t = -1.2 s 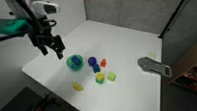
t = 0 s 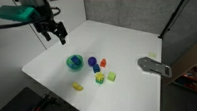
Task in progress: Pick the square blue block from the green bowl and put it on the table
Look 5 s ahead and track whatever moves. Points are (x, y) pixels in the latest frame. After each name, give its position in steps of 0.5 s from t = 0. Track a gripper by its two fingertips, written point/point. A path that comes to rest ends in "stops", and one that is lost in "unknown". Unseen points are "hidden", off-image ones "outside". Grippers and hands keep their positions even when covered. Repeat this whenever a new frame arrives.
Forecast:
dark blue block: (75, 60) (75, 60) (75, 60) (75, 60) (75, 60) (75, 60) (75, 60) (75, 60) (75, 60) (75, 58) (77, 52)
gripper: (64, 44)/(50, 41) (69, 44)/(57, 41) (74, 50)/(63, 47) (77, 53)/(67, 51) (77, 55)/(69, 54) (77, 58)/(70, 56) (77, 60)/(70, 56) (78, 59)/(72, 55) (76, 58)/(74, 57) (75, 56)/(74, 55) (76, 50)/(76, 50)

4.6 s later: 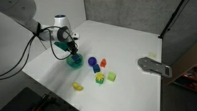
dark blue block: (75, 57) (78, 50) (81, 48) (86, 48) (88, 52) (89, 56) stops
gripper: (75, 55)/(75, 55) (77, 49)/(76, 48) (81, 42)/(80, 42) (86, 42)/(86, 42) (88, 50)/(87, 50) (88, 54)/(87, 52) (91, 52)/(86, 48) (92, 47)/(86, 43) (90, 43)/(83, 39) (84, 43)/(76, 39) (79, 40)/(70, 36)

